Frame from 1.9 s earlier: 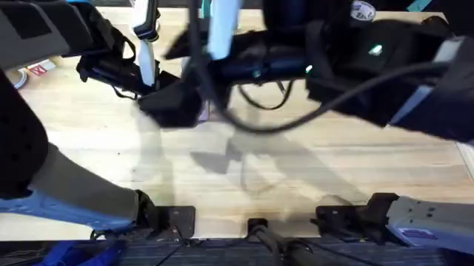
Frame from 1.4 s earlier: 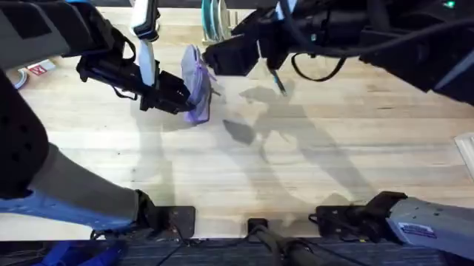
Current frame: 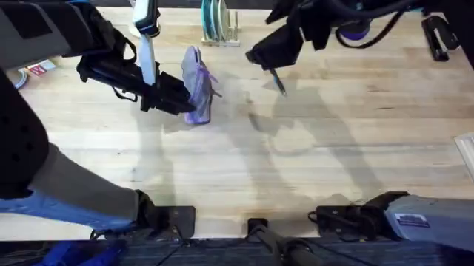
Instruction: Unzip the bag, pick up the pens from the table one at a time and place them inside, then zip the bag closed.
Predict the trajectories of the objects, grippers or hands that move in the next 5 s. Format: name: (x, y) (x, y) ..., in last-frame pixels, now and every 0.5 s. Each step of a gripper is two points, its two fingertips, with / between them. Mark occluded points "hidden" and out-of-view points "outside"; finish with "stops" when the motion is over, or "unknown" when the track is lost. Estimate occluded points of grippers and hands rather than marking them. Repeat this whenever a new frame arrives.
purple mesh zipper pouch: (197, 86) (197, 86) (197, 86) (197, 86) (197, 86) (197, 86) (196, 86) (199, 86) (201, 87) (217, 93) (221, 97)
robot's right gripper: (246, 50)/(265, 18) (236, 58)/(252, 32) (226, 69)/(240, 44) (211, 77)/(224, 53) (204, 77)/(217, 55) (197, 83)/(210, 61) (200, 76)/(206, 67) (202, 71)/(202, 71) (211, 78)/(211, 78) (208, 90)/(208, 90) (187, 109)/(187, 109)

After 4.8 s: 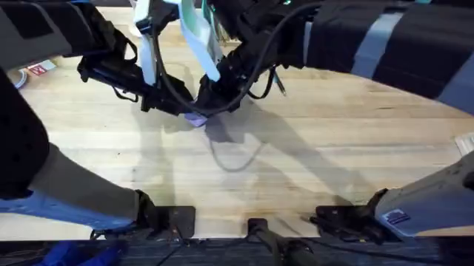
robot's left gripper: (198, 105)/(198, 105) (197, 105)/(197, 105) (198, 104)/(198, 104) (199, 87)/(202, 113) (183, 66)/(188, 93) (154, 42)/(164, 81) (149, 39)/(160, 82) stops
robot's right gripper: (192, 108)/(192, 108) (183, 111)/(183, 111) (197, 100)/(208, 60) (215, 75)/(228, 35) (231, 85)/(243, 45) (222, 80)/(231, 46) (226, 62)/(225, 61) (226, 73)/(226, 73) (223, 90)/(222, 90) (220, 101)/(215, 89) (224, 109)/(213, 79)

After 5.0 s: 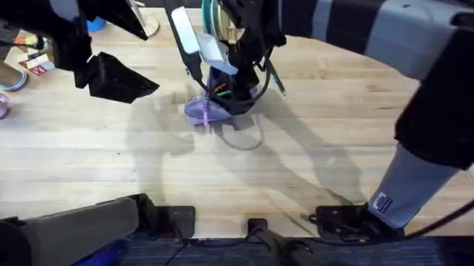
black pen: (276, 77) (276, 77) (276, 77) (276, 77) (276, 77) (277, 77) (279, 77) (283, 63) hidden hidden hidden
robot's right gripper: (224, 109)/(213, 79) (230, 68)/(235, 26) (279, 17)/(311, 2) (275, 25)/(305, 13) (263, 64)/(287, 55) (265, 68)/(288, 63) (275, 65)/(276, 65) (277, 57)/(277, 57) (265, 39)/(265, 39) (241, 68)/(241, 67) (238, 75)/(238, 75)

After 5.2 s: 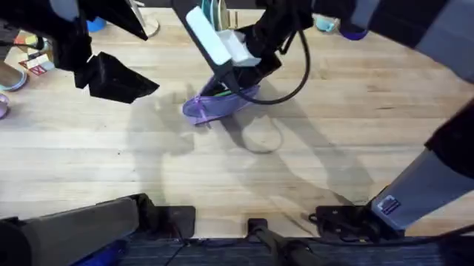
robot's left gripper: (148, 38)/(160, 82) (148, 38)/(160, 82) (148, 38)/(160, 82) (152, 49)/(160, 93) (142, 61)/(149, 109) (163, 86)/(166, 127) (174, 94)/(178, 129) (177, 98)/(181, 131) stops
robot's right gripper: (234, 81)/(234, 81) (214, 99)/(214, 99) (223, 115)/(198, 87) (217, 107)/(199, 70) (212, 95)/(210, 48) (208, 81)/(222, 34) (195, 79)/(235, 53) (184, 87)/(230, 71) (178, 92)/(225, 87) (175, 104)/(222, 100) (173, 108)/(216, 105)

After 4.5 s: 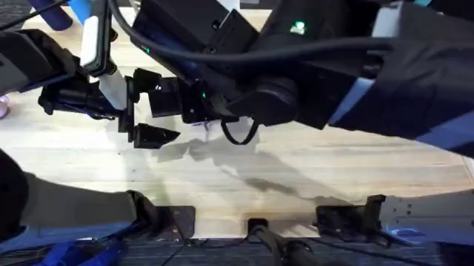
robot's left gripper: (177, 98)/(181, 131) (177, 98)/(181, 131) (177, 98)/(181, 131) (177, 98)/(181, 131) (177, 98)/(181, 131) (177, 98)/(181, 131) (177, 98)/(181, 131) (177, 98)/(181, 131) (177, 95)/(181, 128) (185, 82)/(192, 113) (195, 86)/(199, 96)
robot's right gripper: (175, 104)/(222, 100) (173, 108)/(216, 105) (180, 103)/(219, 108) (183, 102)/(209, 106) (197, 103)/(198, 103) (197, 98)/(198, 98) (200, 82)/(200, 82) (200, 80)/(200, 80) stops

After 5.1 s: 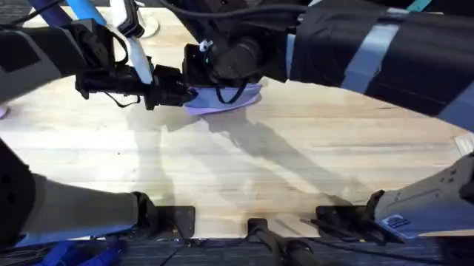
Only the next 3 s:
robot's left gripper: (197, 91)/(198, 91) (198, 91)/(198, 91) (198, 91)/(198, 92) (200, 91)/(200, 91) (198, 93)/(198, 93) (198, 93)/(198, 93) (193, 80)/(203, 106)
robot's right gripper: (198, 77)/(199, 77) (215, 72)/(215, 72) (259, 56)/(259, 56) (267, 68)/(268, 68) (275, 55)/(304, 57) (283, 38)/(321, 36) (286, 41)/(325, 37)

